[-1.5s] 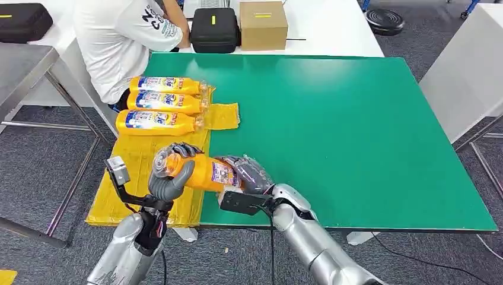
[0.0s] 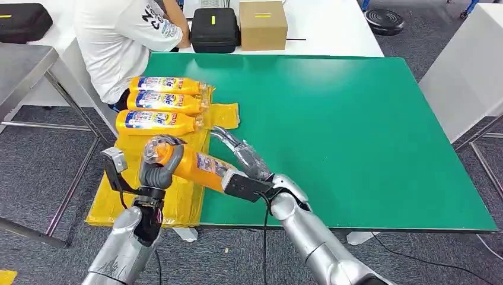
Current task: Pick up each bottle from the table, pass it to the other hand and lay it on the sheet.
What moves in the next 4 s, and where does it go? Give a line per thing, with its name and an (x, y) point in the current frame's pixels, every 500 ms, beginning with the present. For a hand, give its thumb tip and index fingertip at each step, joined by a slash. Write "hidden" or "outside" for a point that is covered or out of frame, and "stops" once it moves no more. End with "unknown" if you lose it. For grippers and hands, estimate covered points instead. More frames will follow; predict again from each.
orange detergent bottle: (196, 167) (178, 152) (159, 136) (153, 132) (137, 135) (126, 151) (126, 159) (141, 168) (152, 172)
left robot hand: (179, 147)/(167, 139) (153, 135)/(139, 128) (127, 122)/(112, 117) (119, 120)/(103, 115) (151, 134)/(137, 124) (153, 165)/(148, 140) (152, 182)/(155, 151) (173, 193)/(182, 166) (184, 198)/(193, 172)
right robot hand: (229, 172)/(213, 129) (237, 166)/(225, 124) (245, 159)/(237, 118) (248, 157)/(241, 117) (270, 154)/(267, 115) (303, 153)/(304, 115) (318, 151)/(317, 113) (329, 149)/(321, 110) (332, 150)/(323, 111)

